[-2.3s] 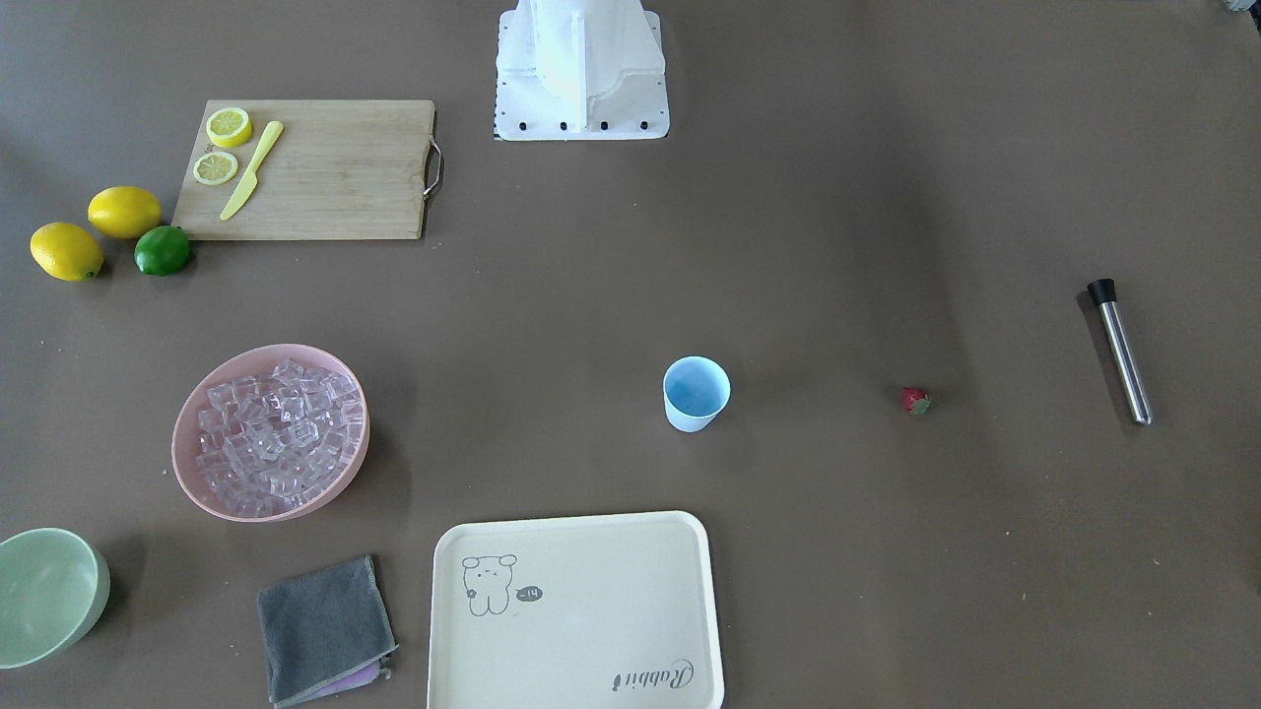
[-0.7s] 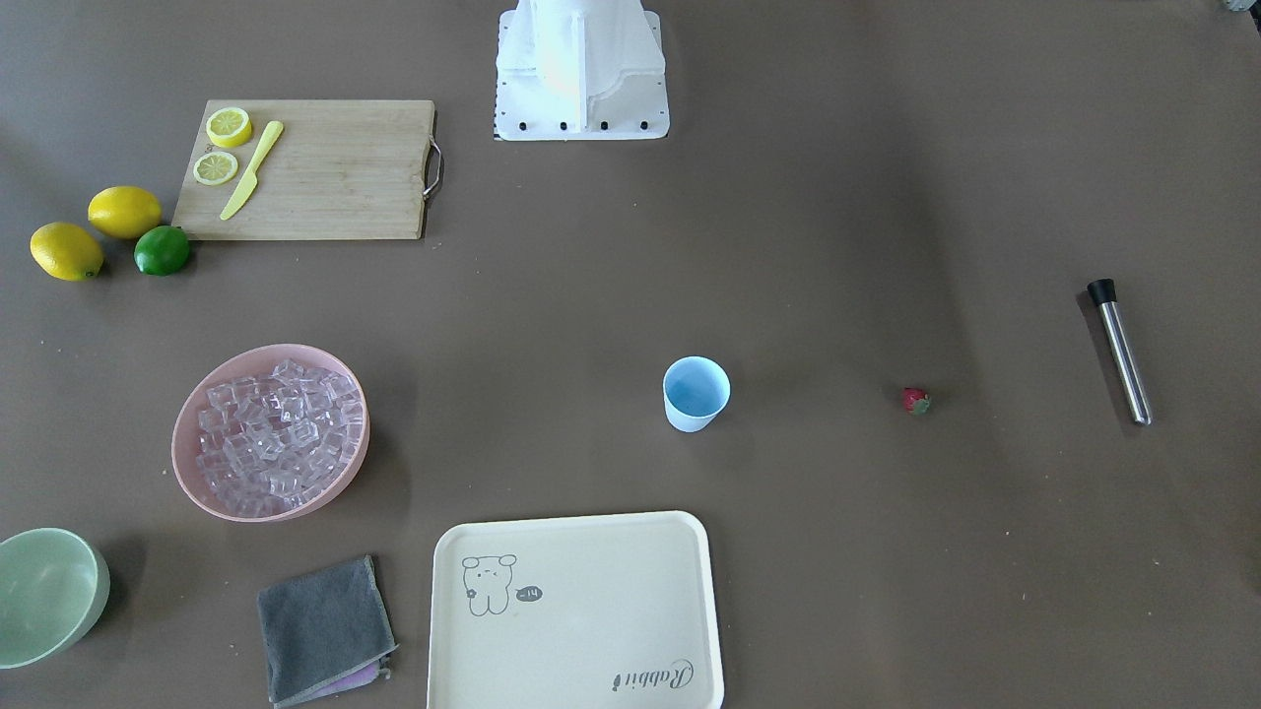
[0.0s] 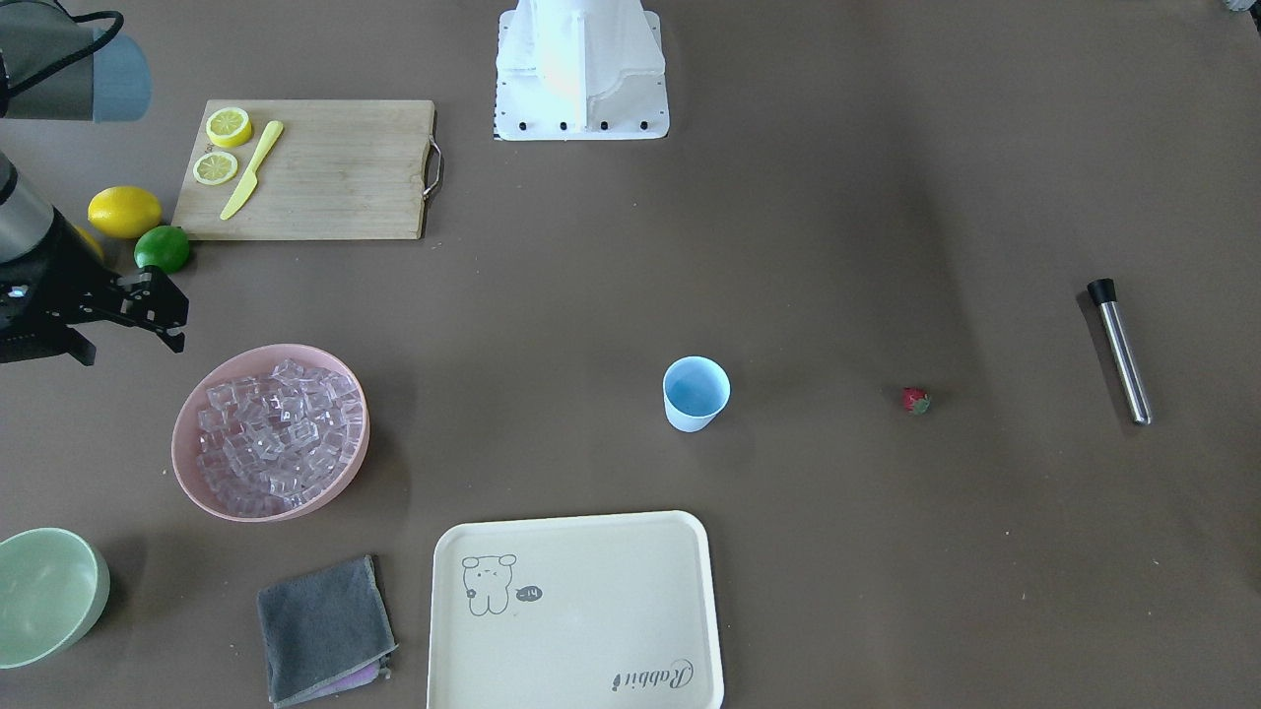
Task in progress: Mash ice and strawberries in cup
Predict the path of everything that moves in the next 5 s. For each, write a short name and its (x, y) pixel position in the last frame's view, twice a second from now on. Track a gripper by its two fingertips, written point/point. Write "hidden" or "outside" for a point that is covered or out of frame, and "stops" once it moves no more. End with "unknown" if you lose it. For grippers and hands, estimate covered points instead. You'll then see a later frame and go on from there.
clear ice cube: (288, 408) (288, 408) (288, 408) (288, 408) (288, 408) (288, 408) (288, 408) (288, 408) (287, 409) (301, 411) (338, 413)
robot's right gripper: (181, 344)/(97, 357) (257, 370)/(185, 376) (286, 392)/(223, 387) (287, 402)/(234, 396) (298, 407)/(248, 400) (307, 412)/(264, 398) (305, 412)/(265, 394) (306, 416)/(265, 399) (306, 416)/(271, 403) (301, 412)/(280, 404) (303, 416)/(285, 409)

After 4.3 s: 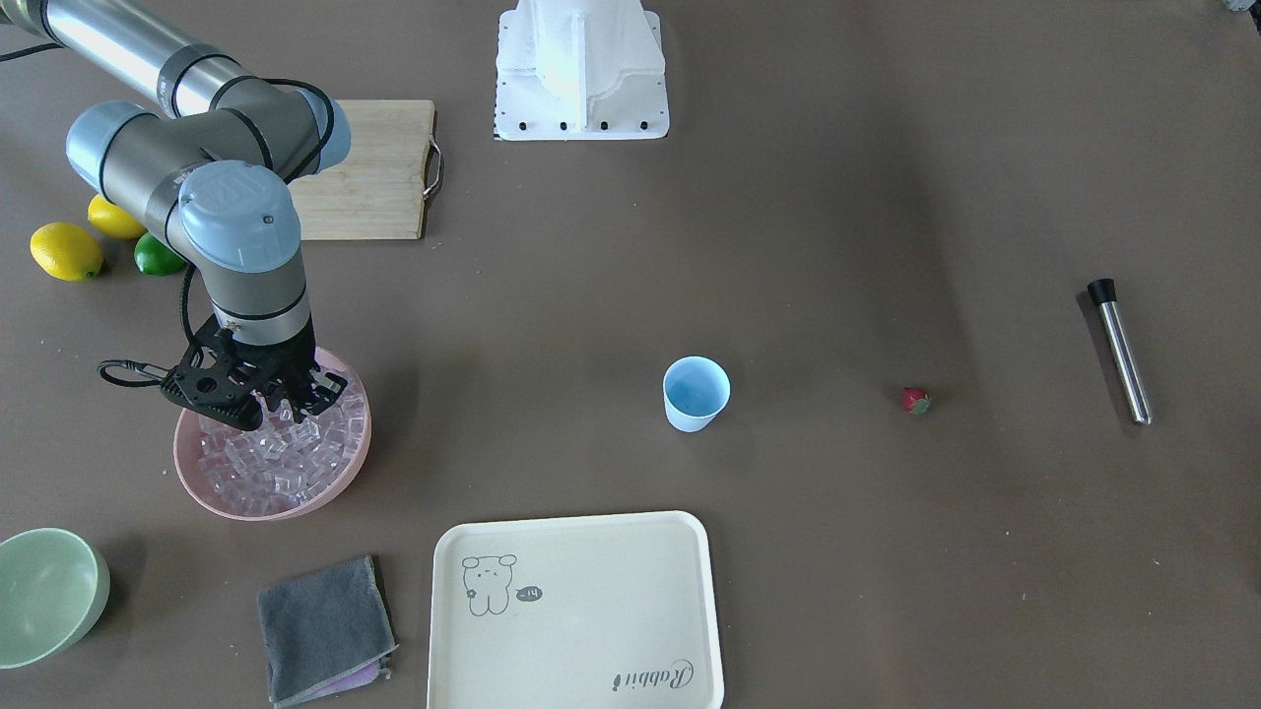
clear ice cube: (286, 410) (323, 412) (361, 414) (427, 410) (532, 396) (638, 382) (688, 370) hidden hidden hidden hidden
robot's right gripper: (305, 415)/(275, 403) (301, 412)/(283, 405) (327, 423)/(308, 416) (470, 407)/(452, 399) (616, 373)/(597, 365) (681, 386)/(662, 380) (705, 372)/(687, 369) (714, 369)/(668, 362) (604, 391)/(548, 375) (384, 396)/(335, 376) (313, 415)/(271, 394)

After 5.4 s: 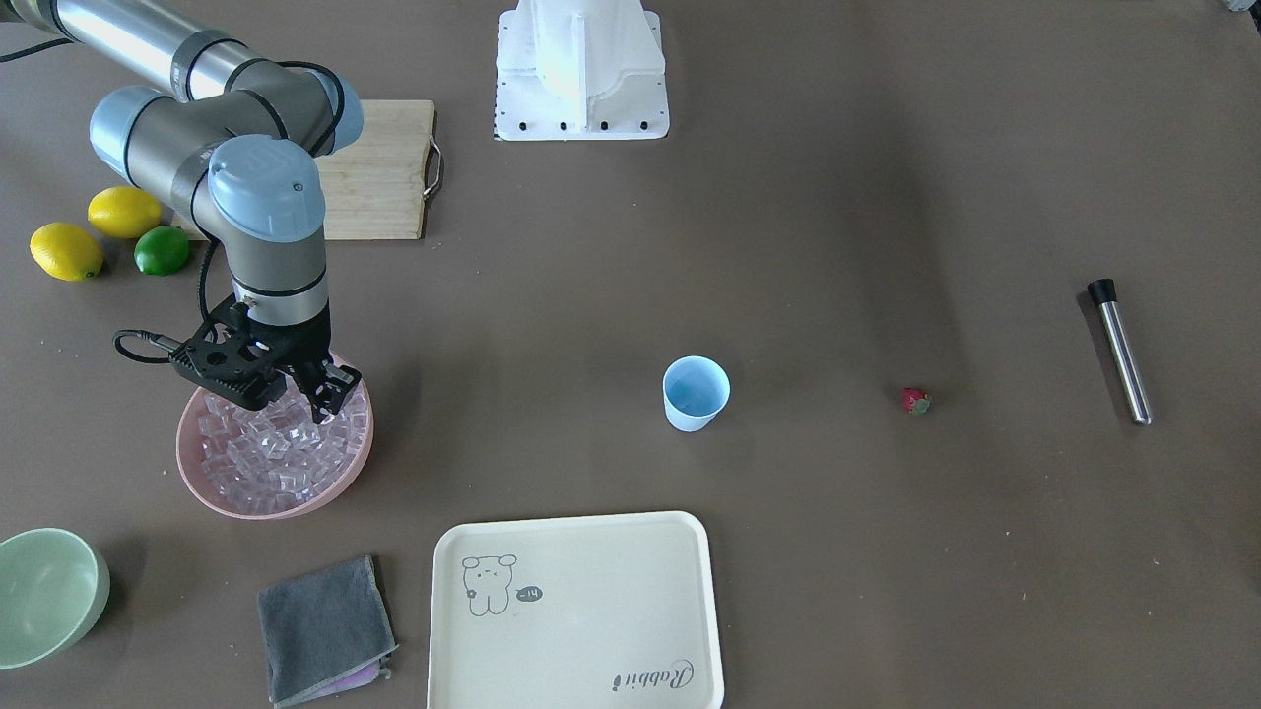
clear ice cube: (313, 396) (310, 395) (307, 394) (340, 392) (448, 385) (571, 377) (693, 368) (696, 379) (696, 390) stops
robot's right gripper: (320, 415)/(279, 395) (328, 408)/(291, 390) (318, 401)/(300, 392) (340, 399)/(319, 390) (531, 412)/(509, 404) (669, 399)/(647, 397) (705, 377)/(685, 376) (713, 383)/(646, 376) (499, 393)/(429, 374) (326, 402)/(273, 373) (307, 401)/(274, 381)

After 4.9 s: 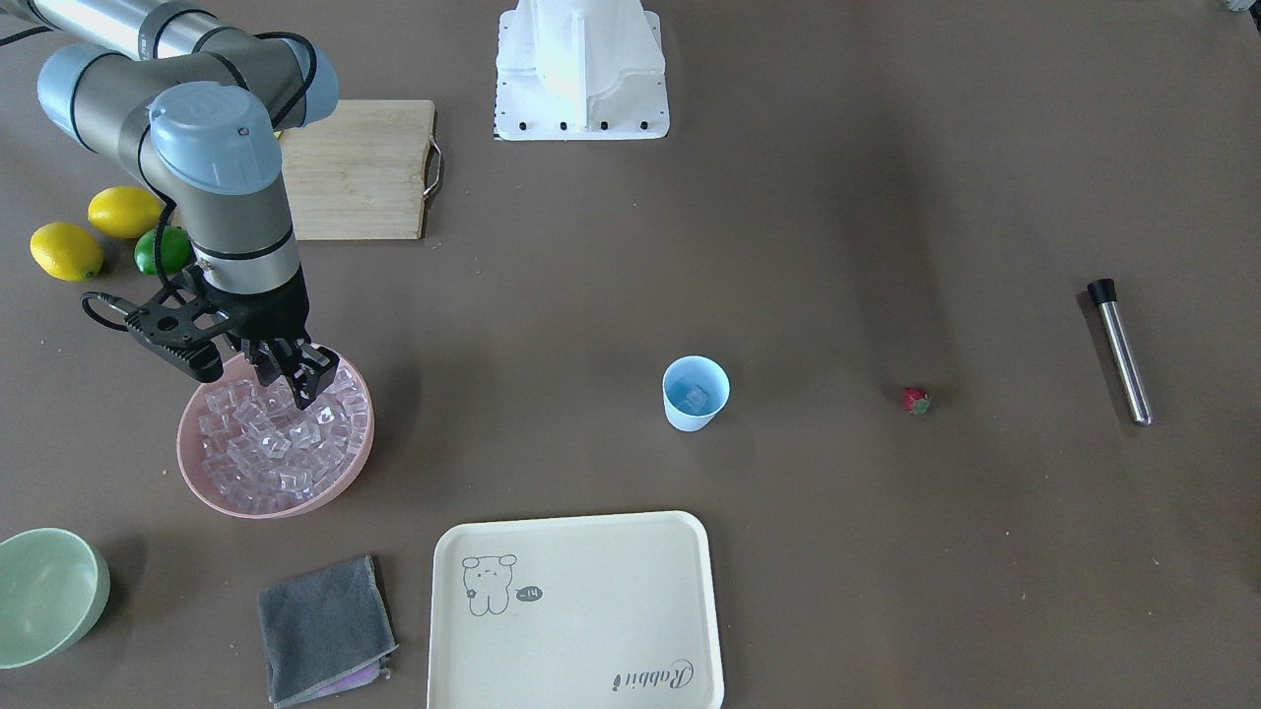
clear ice cube: (317, 376) (317, 376) (317, 376) (320, 380) (321, 383) (395, 388) (500, 394) (609, 387) (689, 382) (687, 385) (681, 389)
robot's right gripper: (307, 401)/(272, 380) (332, 391)/(299, 372) (345, 383)/(312, 365) (345, 390)/(316, 374) (336, 390)/(321, 381) (321, 390)/(304, 381) (502, 402)/(483, 394) (654, 401)/(634, 399) (703, 390)/(683, 390) (711, 386)/(659, 387) (469, 400)/(386, 402)

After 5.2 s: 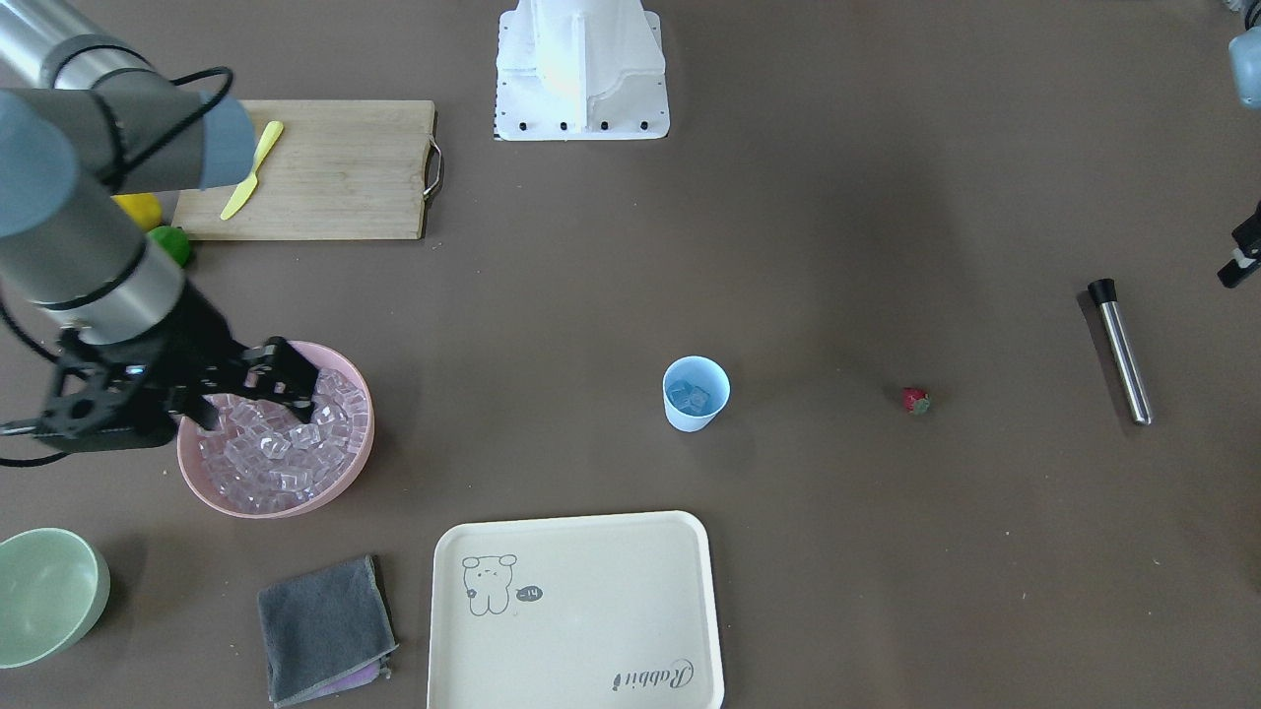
robot's left gripper: outside/(1228, 282) (1088, 353)/(1017, 351) (1010, 365)/(943, 367) (979, 362)/(913, 362) (962, 385)/(896, 386) (948, 407)/(884, 407) (927, 409)/(883, 408) (911, 414)/(888, 414) (830, 399)/(804, 400) (711, 392)/(686, 395) (716, 393)/(663, 398)
robot's right gripper: (314, 412)/(226, 419) outside outside outside outside outside outside stops

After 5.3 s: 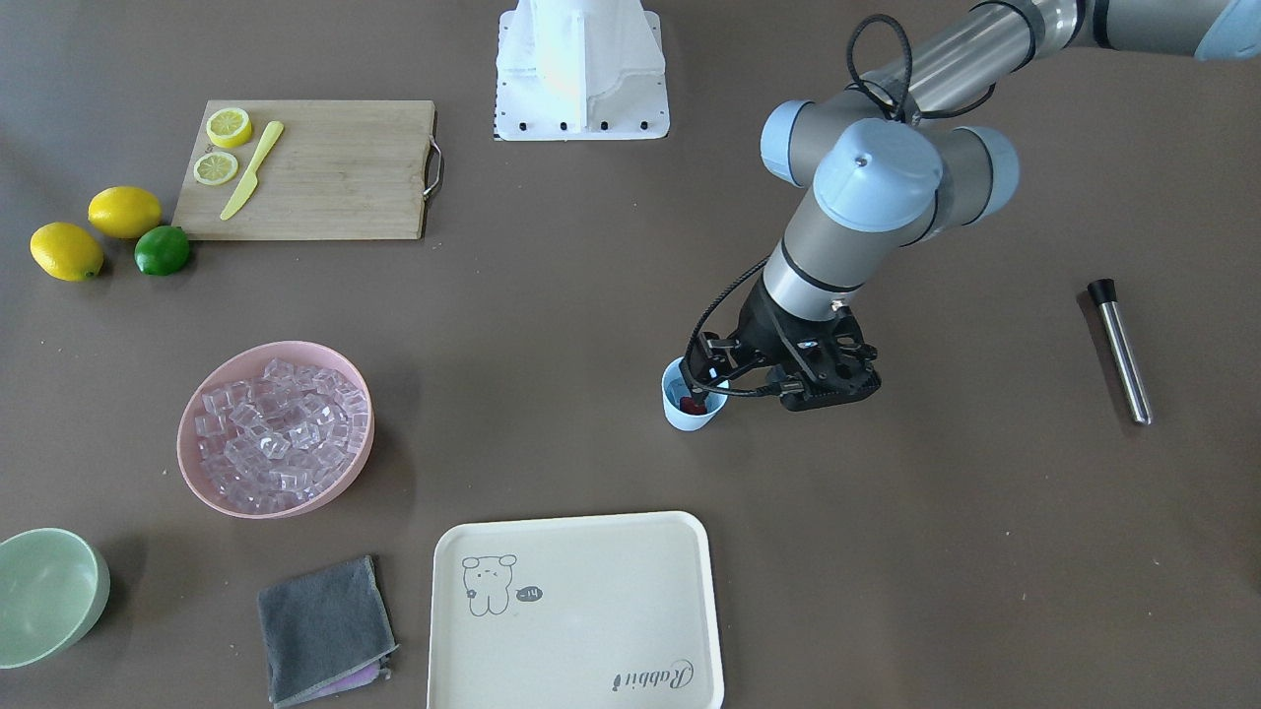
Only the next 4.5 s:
steel muddler with black tip: (1121, 351) (1121, 351) (1121, 351) (1121, 351) (1121, 351) (1121, 351) (1116, 351) (1106, 352) (1067, 386) (1004, 446)
robot's left gripper: (769, 385)/(699, 395) (1006, 388)/(936, 395) (1200, 400)/(1128, 401) (1214, 400)/(1146, 402) (1213, 394)/(1147, 396) (1176, 392)/(1112, 393) (1147, 391)/(1092, 392) (1121, 387)/(1097, 386) (1094, 410)/(1074, 407) (1032, 489)/(1007, 482)

